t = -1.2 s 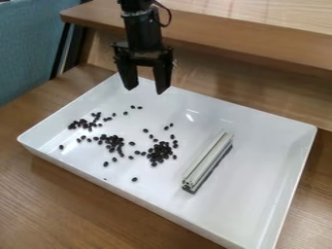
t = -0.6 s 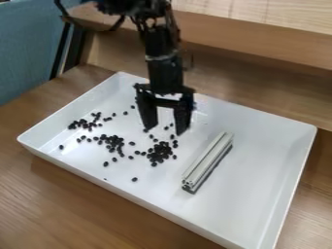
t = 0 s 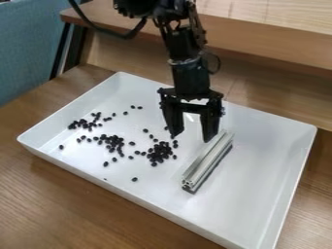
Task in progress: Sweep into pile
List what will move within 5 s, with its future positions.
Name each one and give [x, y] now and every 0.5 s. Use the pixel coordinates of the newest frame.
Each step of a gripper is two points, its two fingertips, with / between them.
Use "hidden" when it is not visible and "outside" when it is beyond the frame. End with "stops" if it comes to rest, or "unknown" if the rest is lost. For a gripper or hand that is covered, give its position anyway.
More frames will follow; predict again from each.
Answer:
silver aluminum bar: [208, 161] [208, 161] [208, 161] [208, 161] [208, 161] [195, 161] [181, 161] [168, 161] [159, 151] [146, 142] [121, 134]
dark coffee beans: [124, 139] [124, 139] [124, 139] [124, 139] [124, 139] [124, 139] [124, 139] [124, 138] [121, 136] [116, 133] [105, 128]
black robot gripper: [176, 137]/[208, 142] [193, 138]/[225, 146] [199, 151]/[231, 163] [195, 160]/[226, 176] [199, 163]/[216, 173] [186, 162]/[203, 173] [174, 162]/[190, 173] [162, 161]/[177, 173] [153, 152]/[168, 163] [140, 142]/[154, 153] [114, 136]/[128, 146]

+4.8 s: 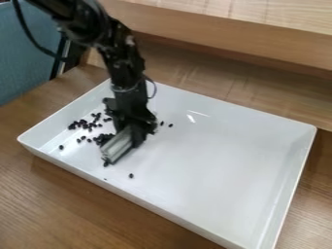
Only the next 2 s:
silver aluminum bar: [129, 136] [112, 133] [96, 130] stops
dark coffee beans: [110, 130] [100, 127] [91, 126] stops
black robot gripper: [122, 137]/[137, 147] [104, 135]/[119, 144] [89, 132]/[104, 140] [87, 132]/[105, 140] [77, 136]/[108, 144]

